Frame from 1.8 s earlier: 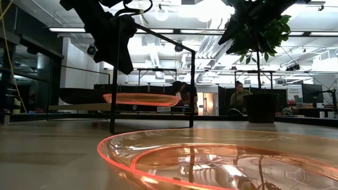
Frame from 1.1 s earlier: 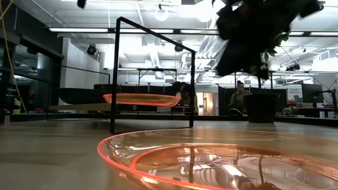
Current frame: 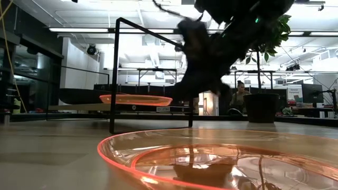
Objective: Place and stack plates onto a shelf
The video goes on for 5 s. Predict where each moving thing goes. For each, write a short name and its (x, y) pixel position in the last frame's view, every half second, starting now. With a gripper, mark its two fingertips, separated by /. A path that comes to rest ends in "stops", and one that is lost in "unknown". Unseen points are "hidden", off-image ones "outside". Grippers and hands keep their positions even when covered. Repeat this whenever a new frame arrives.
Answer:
translucent orange plate: (232, 163) (232, 163) (231, 163) (227, 163) (223, 163) (241, 82) hidden (166, 8) (150, 56) (142, 73) (138, 84)
robot's right gripper: (175, 99)/(175, 99) (258, 70)/(258, 70) (276, 66)/(281, 78) (272, 92)/(283, 121) (265, 142)/(275, 157) (269, 107)/(269, 107) outside (188, 19)/(188, 19) (170, 52)/(170, 52) (160, 65)/(160, 65) (158, 73)/(158, 73)

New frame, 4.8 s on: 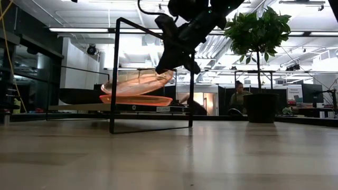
translucent orange plate: (138, 84) (137, 84) (136, 92) (136, 98) stops
black plate: hidden hidden hidden hidden hidden hidden hidden (333, 122) (305, 36) (240, 28) (166, 46)
robot's right gripper: (157, 72)/(157, 72) (157, 73)/(157, 73) (154, 69)/(161, 76) (196, 62)/(203, 69) (253, 45)/(259, 59) outside outside outside outside outside (176, 46)/(176, 46)

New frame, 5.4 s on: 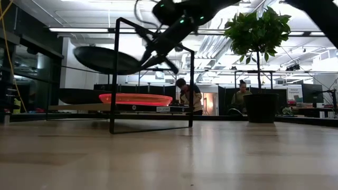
black plate: (108, 60) (96, 83) (96, 92) (96, 94) stops
robot's left gripper: outside outside outside outside outside outside (106, 6)/(106, 6) (96, 26)/(96, 26) (94, 36)/(94, 36) stops
robot's right gripper: (138, 69)/(138, 69) (127, 87)/(127, 87) (124, 82)/(132, 89) (145, 70)/(155, 77) (195, 32)/(201, 46) (208, 3)/(208, 5) (208, 3)/(208, 3) outside (225, 8)/(225, 8) (251, 30)/(251, 30) (269, 23)/(269, 23)

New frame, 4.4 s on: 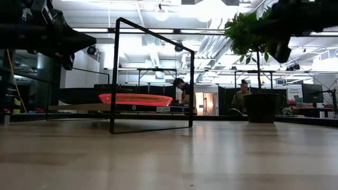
robot's left gripper: (94, 37)/(94, 37) (94, 37)/(94, 37) (94, 37)/(94, 37) (94, 37)/(94, 37) (87, 33)/(87, 33) (85, 38)/(85, 38) (81, 36)/(81, 36) (79, 35)/(79, 35) stops
robot's right gripper: (248, 28)/(248, 28) (266, 21)/(266, 21) (273, 35)/(273, 35) (273, 41)/(273, 41) stops

